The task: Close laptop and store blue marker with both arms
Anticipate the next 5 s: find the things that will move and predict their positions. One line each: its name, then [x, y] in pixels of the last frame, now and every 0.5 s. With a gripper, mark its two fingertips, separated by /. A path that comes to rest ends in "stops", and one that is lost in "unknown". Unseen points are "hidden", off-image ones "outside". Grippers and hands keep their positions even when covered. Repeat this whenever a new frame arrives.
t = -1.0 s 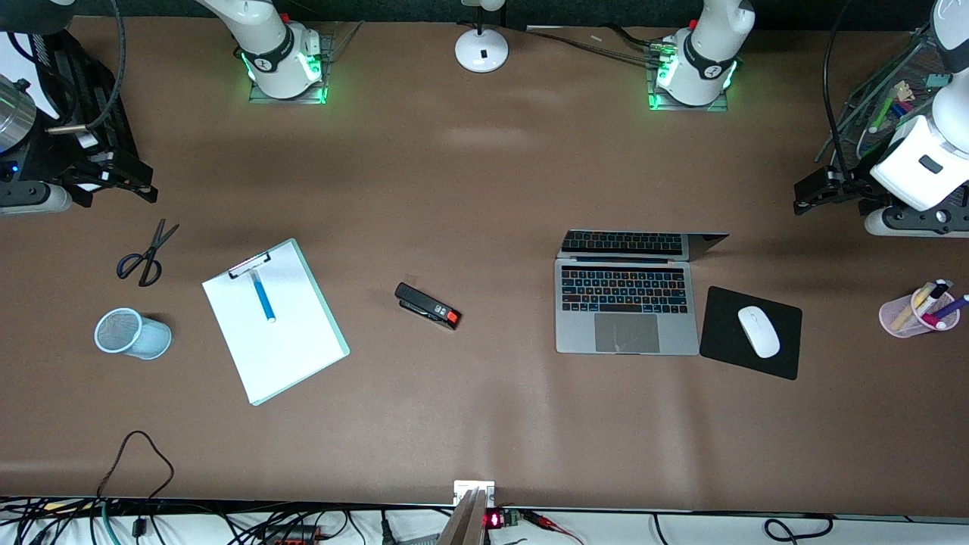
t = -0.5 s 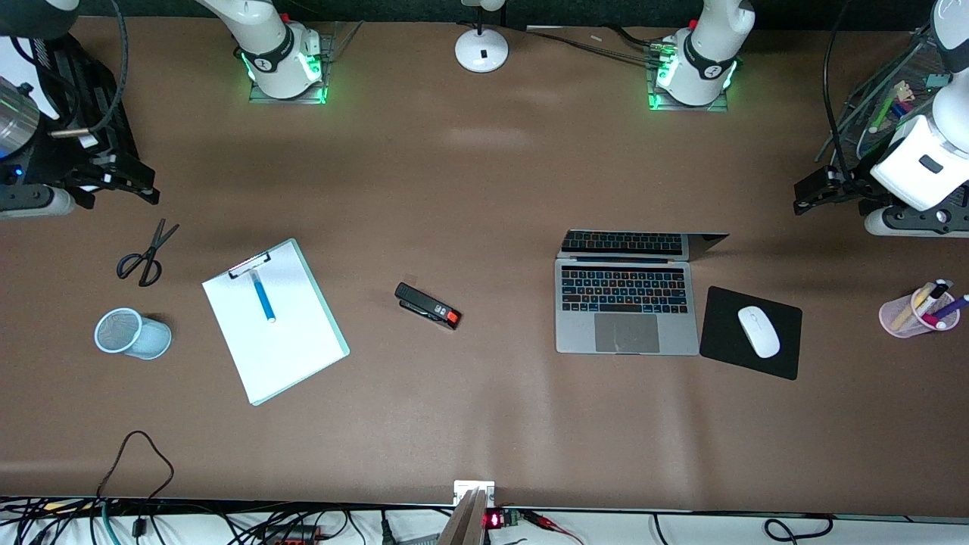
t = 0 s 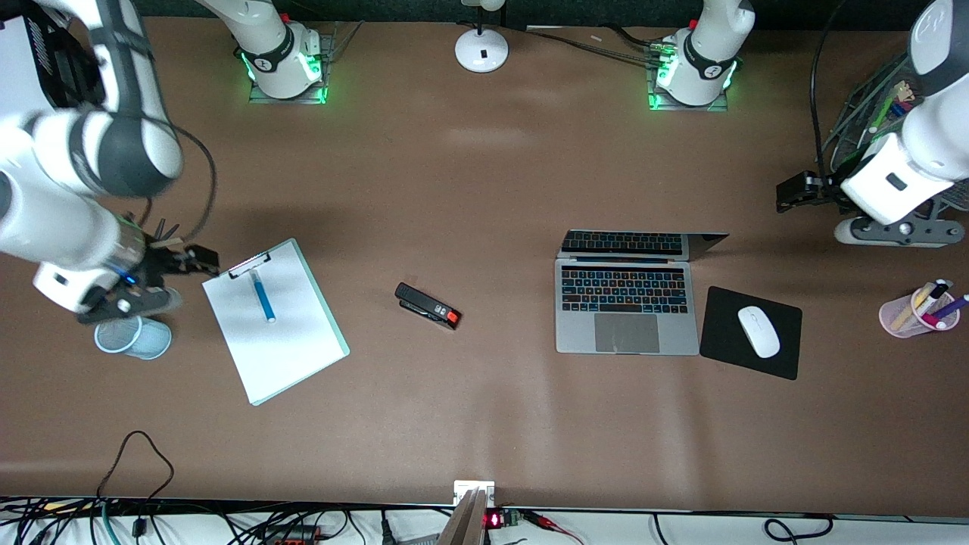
blue marker: [262, 295] [262, 295] hidden hidden hidden hidden hidden hidden [116, 330] [114, 333] [125, 339]
robot's left gripper: [780, 207]/[839, 209] [718, 184]/[744, 186] [648, 205]/[648, 205] [640, 236]/[640, 236] [642, 269]/[643, 269] [633, 299]/[633, 299] [624, 323]/[625, 323] [620, 339]/[621, 339] [621, 343]/[622, 343] [658, 324]/[659, 324] [696, 287]/[727, 291]
robot's right gripper: [161, 283]/[212, 272] [220, 318]/[260, 299] [249, 323]/[277, 306] [258, 322]/[280, 308] [264, 322]/[276, 314] [258, 326]/[264, 322] [188, 329]/[195, 323] [148, 338]/[155, 330] [122, 344]/[128, 336] [117, 337]/[123, 329] [107, 348]/[126, 322]

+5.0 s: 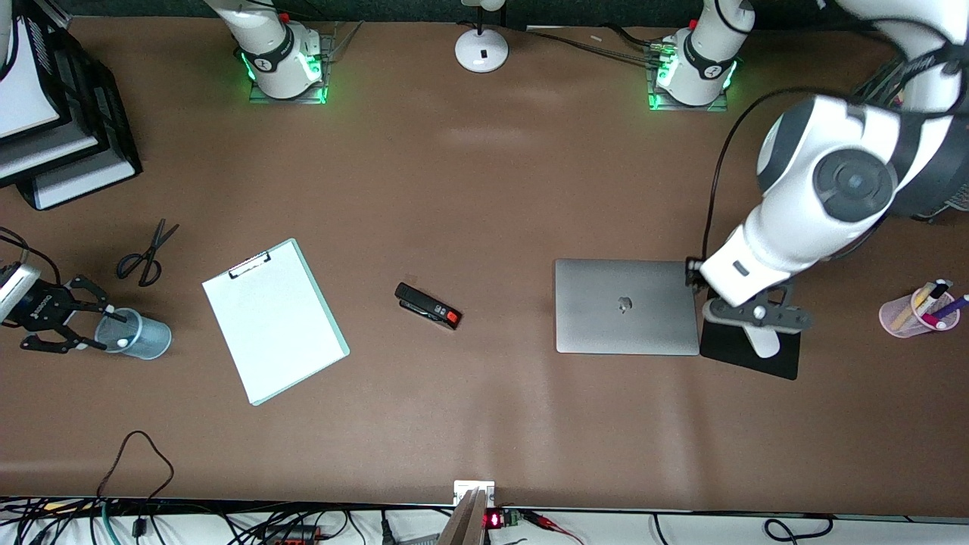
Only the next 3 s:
blue marker: [124, 339] [135, 336] [144, 336] stops
robot's left gripper: [694, 291]/[723, 294] [717, 243]/[778, 250] [789, 222]/[850, 226] [787, 204]/[848, 210] stops
robot's right gripper: [109, 347]/[126, 323] [89, 346]/[124, 307] [104, 303]/[150, 276] [121, 241]/[174, 234] [98, 198]/[153, 197] [91, 179]/[147, 178] [97, 177]/[155, 179]

